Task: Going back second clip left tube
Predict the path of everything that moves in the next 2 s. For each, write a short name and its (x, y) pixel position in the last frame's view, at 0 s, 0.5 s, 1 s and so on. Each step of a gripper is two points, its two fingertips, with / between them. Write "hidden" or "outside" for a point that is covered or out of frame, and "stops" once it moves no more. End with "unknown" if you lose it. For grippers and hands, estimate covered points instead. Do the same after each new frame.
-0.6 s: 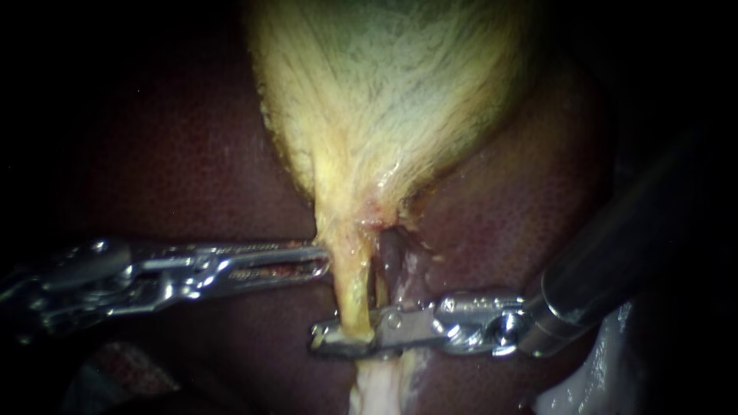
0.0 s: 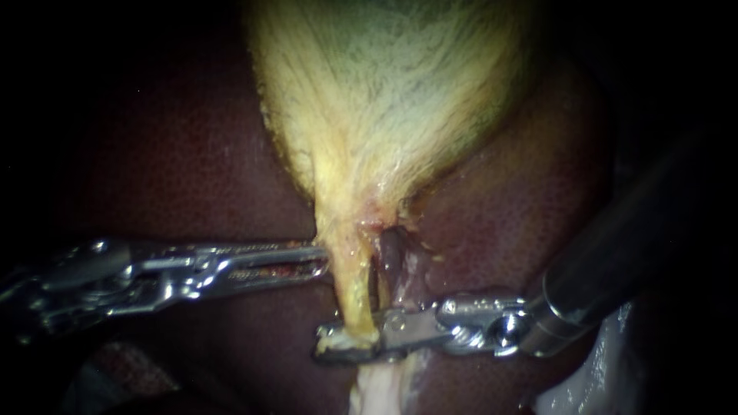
white surgical clip: (347, 341) (353, 324) stops
right gripper: (319, 330)/(316, 357) (329, 290)/(331, 355) (371, 265)/(374, 332) (413, 239)/(417, 309) (447, 219)/(451, 290)

